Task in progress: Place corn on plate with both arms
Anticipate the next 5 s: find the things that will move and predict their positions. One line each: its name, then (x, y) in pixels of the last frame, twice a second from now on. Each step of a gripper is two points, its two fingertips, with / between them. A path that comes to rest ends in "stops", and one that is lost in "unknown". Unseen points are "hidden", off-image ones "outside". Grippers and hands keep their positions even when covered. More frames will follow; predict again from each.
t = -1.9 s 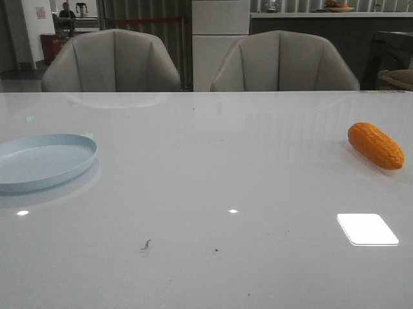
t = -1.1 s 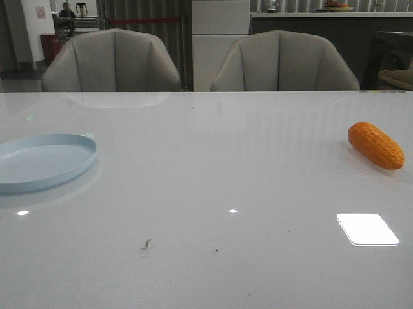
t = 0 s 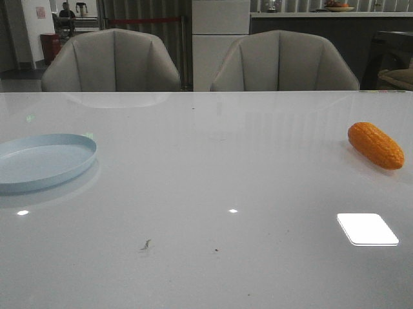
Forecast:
light blue plate: (37, 163) (37, 163) (37, 163) (37, 163) (37, 163) (37, 163) (38, 161) (39, 158) (39, 155) (64, 118) (158, 107)
robot's left gripper: outside outside outside outside outside outside outside outside outside outside (111, 76)/(118, 74)

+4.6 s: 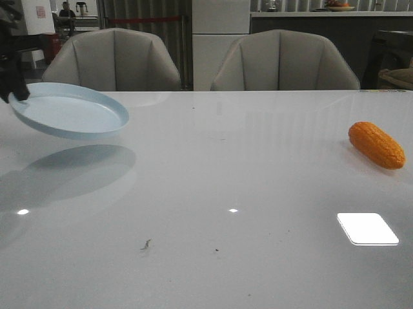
light blue plate: (69, 111) (174, 106) (196, 143) (195, 150) stops
robot's left gripper: outside/(8, 82) (126, 80)/(133, 78) (149, 120)/(155, 118) (139, 123)/(168, 117) (127, 86)/(157, 80) outside outside stops
robot's right gripper: outside outside outside outside outside outside outside outside outside outside (372, 100)/(412, 94)

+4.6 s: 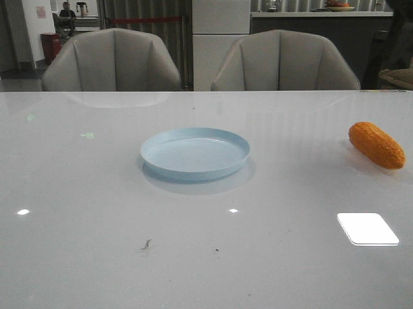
orange corn cob: (376, 146) (380, 146) (383, 145) (384, 142) (380, 136) (306, 124) (215, 110) (201, 130) (201, 138) (201, 148) (201, 147)
robot's right gripper: outside (367, 112)/(407, 107) (379, 146)/outside (374, 160)/(409, 157) (377, 154)/(405, 152) (320, 88)/(346, 85) (191, 116)/(217, 110) (184, 146)/(210, 139) (190, 154)/(216, 145) (191, 157)/(227, 145) (206, 29)/(245, 25)

